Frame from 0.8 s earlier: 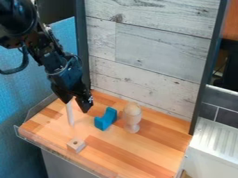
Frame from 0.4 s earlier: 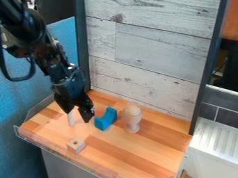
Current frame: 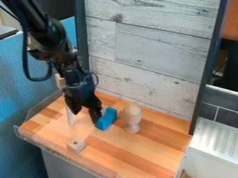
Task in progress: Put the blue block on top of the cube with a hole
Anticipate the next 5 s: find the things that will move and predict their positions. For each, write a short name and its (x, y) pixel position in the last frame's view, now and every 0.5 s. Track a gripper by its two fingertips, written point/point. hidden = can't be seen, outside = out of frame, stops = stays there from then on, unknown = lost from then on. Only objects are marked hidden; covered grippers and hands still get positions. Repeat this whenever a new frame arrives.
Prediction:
blue arch block: (106, 119) (106, 119) (106, 119) (106, 119) (105, 120) (102, 120) (90, 119) (81, 122) (72, 122) (71, 124) (74, 132)
black robot gripper: (75, 114)/(95, 123) (83, 118)/(102, 127) (85, 120)/(104, 129) (87, 122)/(106, 131) (89, 125)/(104, 132) (87, 127)/(99, 133) (74, 127)/(87, 133) (67, 133)/(82, 135) (64, 136)/(82, 132) (66, 139)/(83, 132) (71, 148)/(88, 140)

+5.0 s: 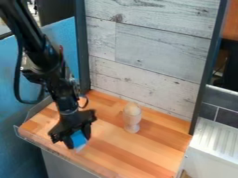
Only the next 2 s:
blue arch block: (74, 132) (76, 136) (76, 139) stops
black robot gripper: (71, 148)/(88, 140) (72, 152)/(89, 143) (72, 154)/(92, 143) (69, 143)/(95, 132) (71, 127)/(99, 125)

